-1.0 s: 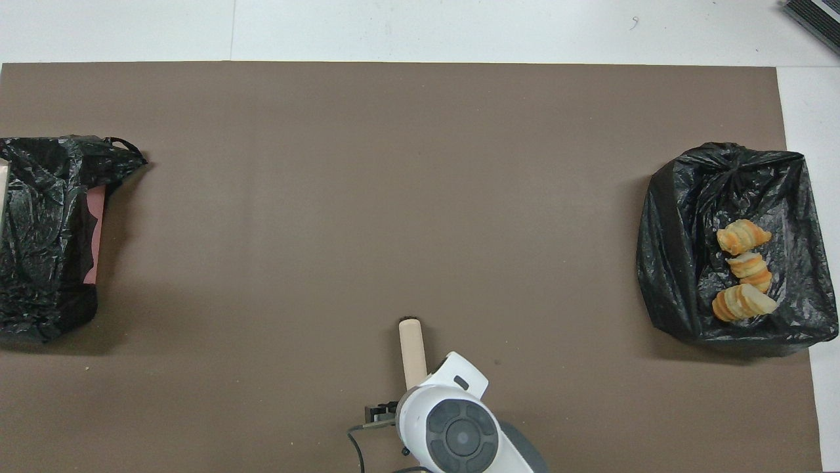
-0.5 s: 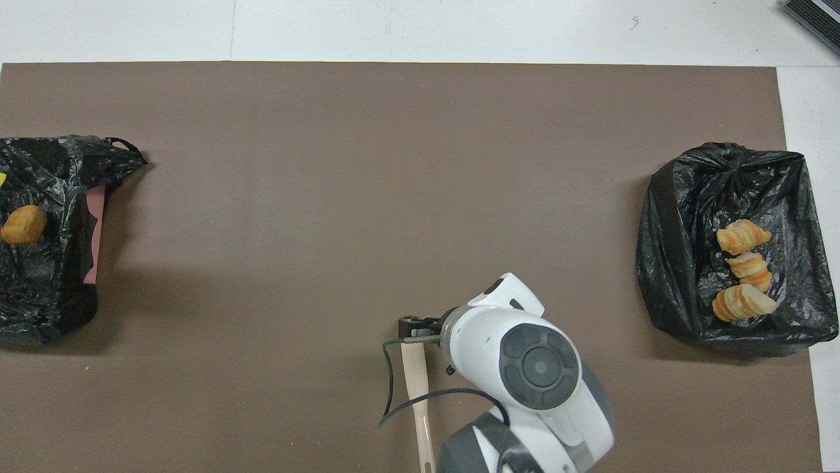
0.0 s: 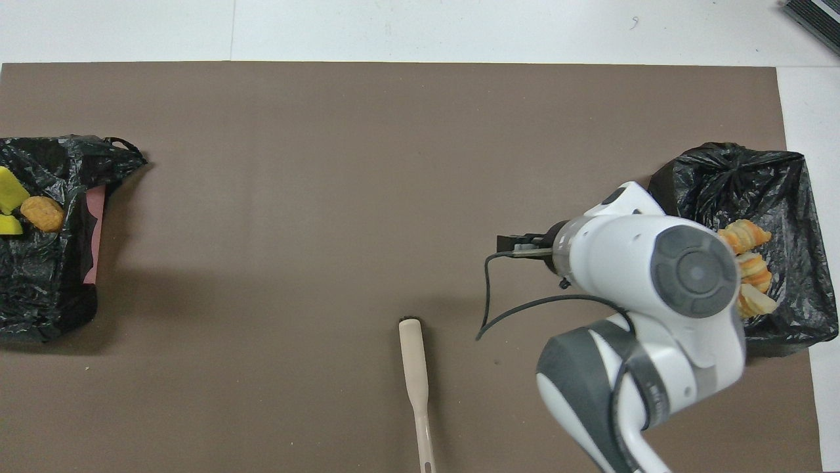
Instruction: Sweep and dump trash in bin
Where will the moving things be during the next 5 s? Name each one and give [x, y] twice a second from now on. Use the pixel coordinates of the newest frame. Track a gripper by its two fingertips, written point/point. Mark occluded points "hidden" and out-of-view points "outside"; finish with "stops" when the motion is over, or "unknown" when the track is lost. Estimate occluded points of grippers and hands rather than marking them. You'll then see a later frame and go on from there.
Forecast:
beige dustpan: hidden hidden hidden [35, 176] [117, 164] [244, 184] [342, 203] [371, 197] stops
robot's left gripper: outside outside outside outside [61, 224]/[45, 211] [228, 243]/[209, 238] [342, 256]/[325, 256] [380, 253]/[363, 255] [397, 239]/[354, 247] [315, 199]/[263, 206] [204, 186]/[148, 189]
robot's right gripper: [567, 242]/[512, 241] [705, 198]/[643, 200] [808, 205]/[736, 204] outside/[765, 239] [832, 241]/[755, 241] stops

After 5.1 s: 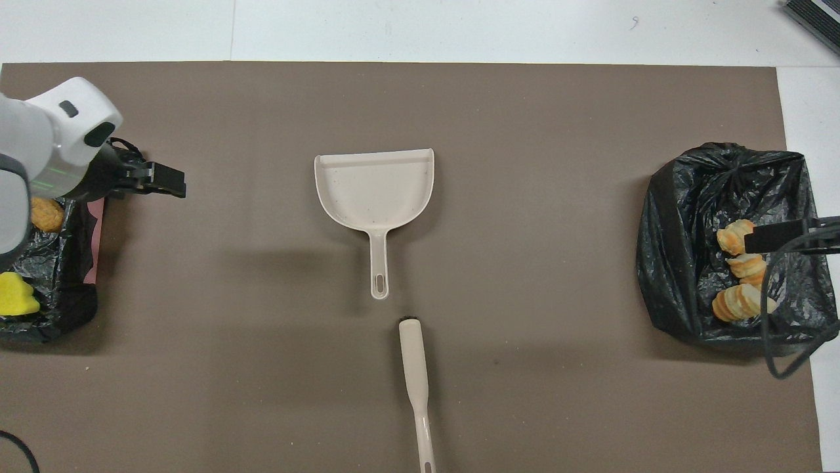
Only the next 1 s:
robot's left gripper: [174, 188]/[116, 190] [103, 211]/[30, 208] [97, 221]/[24, 215]

